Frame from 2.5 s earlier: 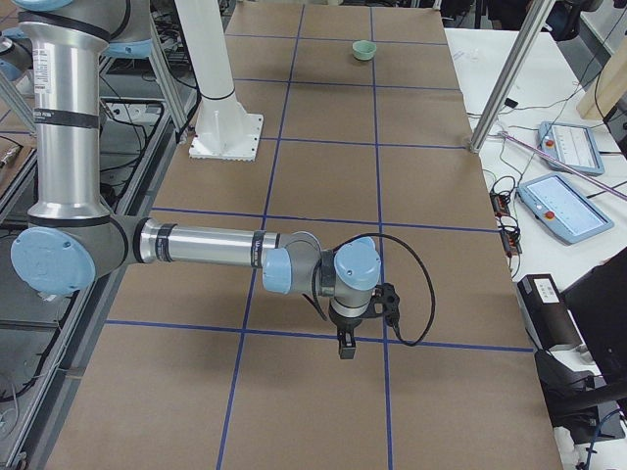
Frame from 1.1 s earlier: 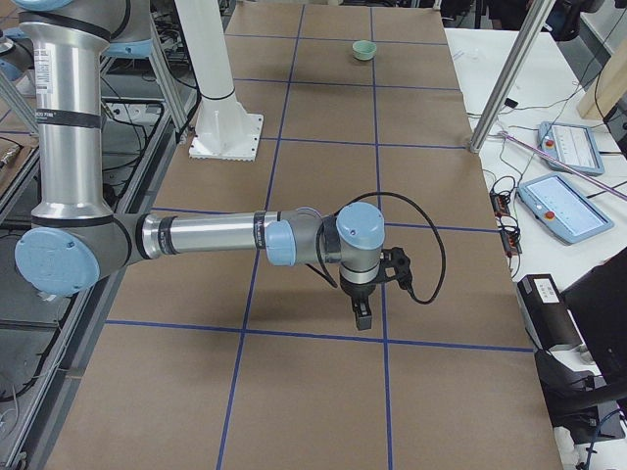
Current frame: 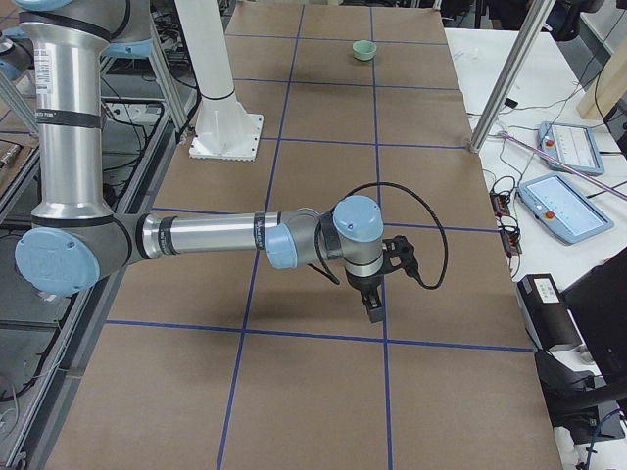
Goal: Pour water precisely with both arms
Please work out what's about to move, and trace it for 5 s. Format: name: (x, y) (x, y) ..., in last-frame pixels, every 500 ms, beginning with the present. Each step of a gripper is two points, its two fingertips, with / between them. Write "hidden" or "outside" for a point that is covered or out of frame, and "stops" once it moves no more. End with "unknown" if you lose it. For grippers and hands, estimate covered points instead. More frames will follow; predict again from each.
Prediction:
pale green bowl: (364, 50) (364, 50) (364, 50) (364, 50) (364, 50) (364, 50) (366, 52) (368, 54) (373, 69) (363, 96) (353, 115)
robot's left gripper: outside (364, 2)/(361, 10) (365, 25)/(363, 32) (366, 33)/(365, 40) (367, 39)/(365, 46) (365, 45)/(364, 48) (364, 48)/(364, 48) (367, 51)/(367, 51) (373, 65)/(373, 65) (363, 91)/(363, 91) (347, 115)/(347, 115)

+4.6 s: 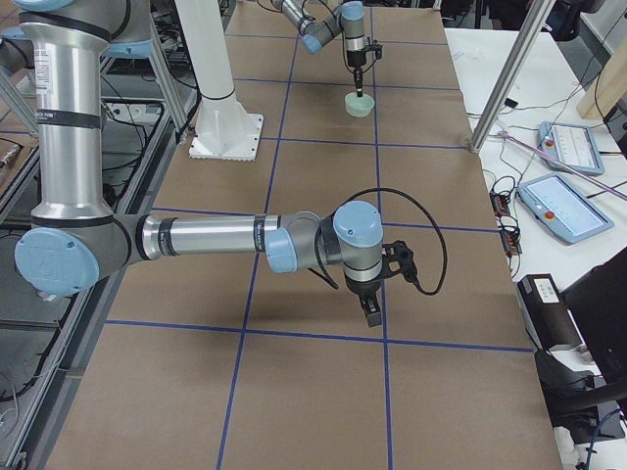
pale green bowl: (360, 104) (350, 119) (343, 131) (342, 134) (342, 134) (342, 134) hidden hidden (342, 134) stops
robot's left gripper: (358, 99)/(358, 99) (346, 118)/(346, 118) (344, 123)/(344, 123) (343, 123)/(343, 128) (349, 104)/(347, 113) (354, 65)/(349, 75) (364, 24)/(357, 34) outside/(357, 1) outside stops
robot's right gripper: (361, 288)/(372, 320) (361, 288)/(372, 321) (361, 289)/(372, 321) (361, 288)/(371, 321) (364, 284)/(374, 317) (372, 249)/(376, 280) (367, 210)/(365, 237) (359, 191)/(353, 213) (351, 198)/(342, 217) (357, 223)/(345, 241) (361, 232)/(347, 250)

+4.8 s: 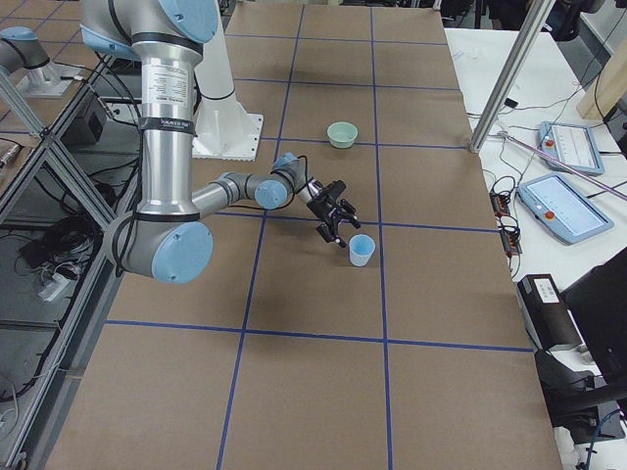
light blue cup: (362, 250) (362, 250) (362, 250) (362, 250) (363, 253) (364, 256) (367, 244) (371, 225) (369, 186) (364, 156) (352, 148)
robot's right gripper: (359, 230)/(346, 247) (362, 236)/(349, 253) (365, 241)/(351, 259) (370, 245)/(356, 262) (372, 251)/(358, 268) (374, 257)/(361, 271) (376, 257)/(366, 269) (380, 225)/(371, 238) (377, 180)/(373, 193) (365, 153)/(369, 165) (342, 144)/(354, 154)

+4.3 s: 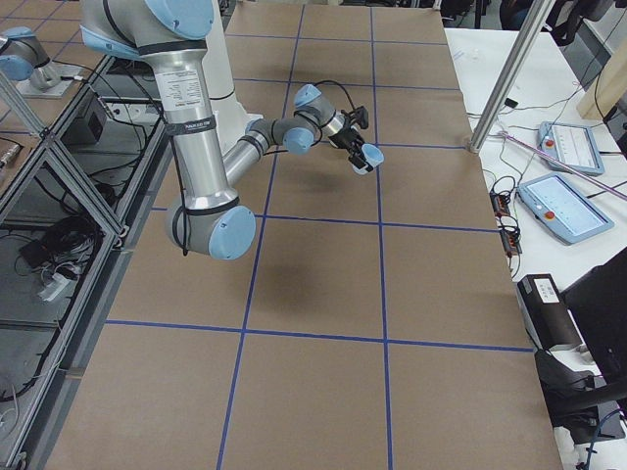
light blue cup: (367, 159) (355, 151) (343, 143) (331, 135) (330, 132) (330, 130) (329, 128) (328, 126) (327, 123) (335, 119) (349, 114)
robot's right gripper: (370, 159)/(371, 171) (350, 146)/(360, 156) (331, 144)/(344, 153) (327, 132)/(339, 141) (326, 130)/(336, 140) (328, 129)/(337, 138) (325, 127)/(333, 136) (325, 126)/(332, 135) (323, 125)/(330, 133) (327, 119)/(334, 128) (339, 107)/(346, 119)

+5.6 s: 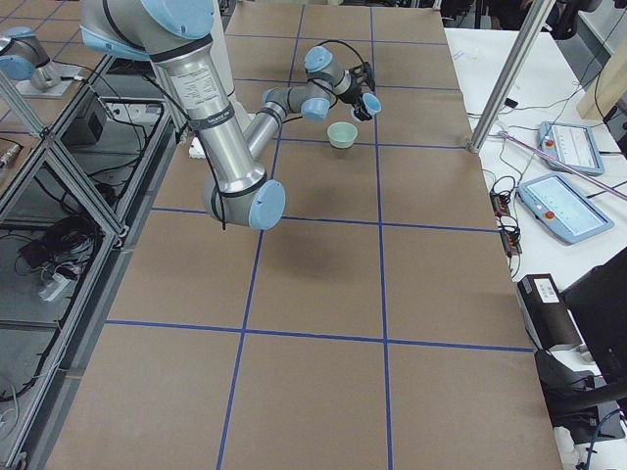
light blue cup: (366, 107) (366, 151) (366, 196) (365, 241) (360, 258) (359, 260) (359, 260) (359, 260) hidden hidden hidden
robot's right gripper: (366, 105)/(370, 120) (381, 138)/(382, 153) (382, 183)/(379, 199) (374, 239)/(371, 255) (368, 257)/(364, 272) (366, 249)/(362, 270) (371, 245)/(368, 269) (387, 249)/(387, 275) (394, 269)/(399, 296) (395, 290)/(408, 320) (387, 303)/(402, 335)

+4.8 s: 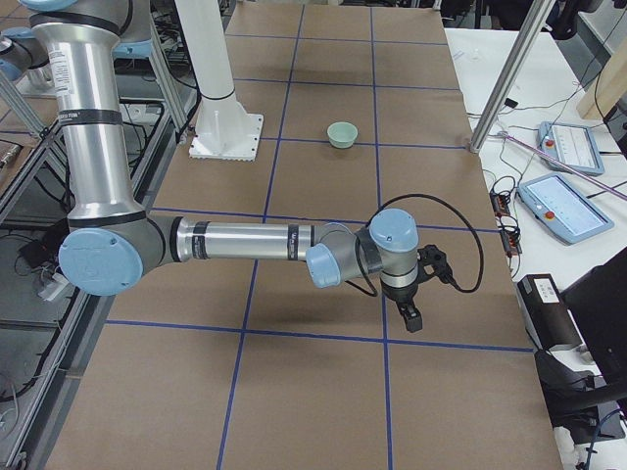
robot's left gripper: outside outside outside outside outside outside outside outside outside (366, 7)/(363, 11) (360, 47)/(360, 53)
robot's right gripper: (394, 296)/(410, 327) (374, 312)/(387, 347) (363, 319)/(372, 355) (360, 323)/(369, 358) (359, 324)/(368, 360) stops

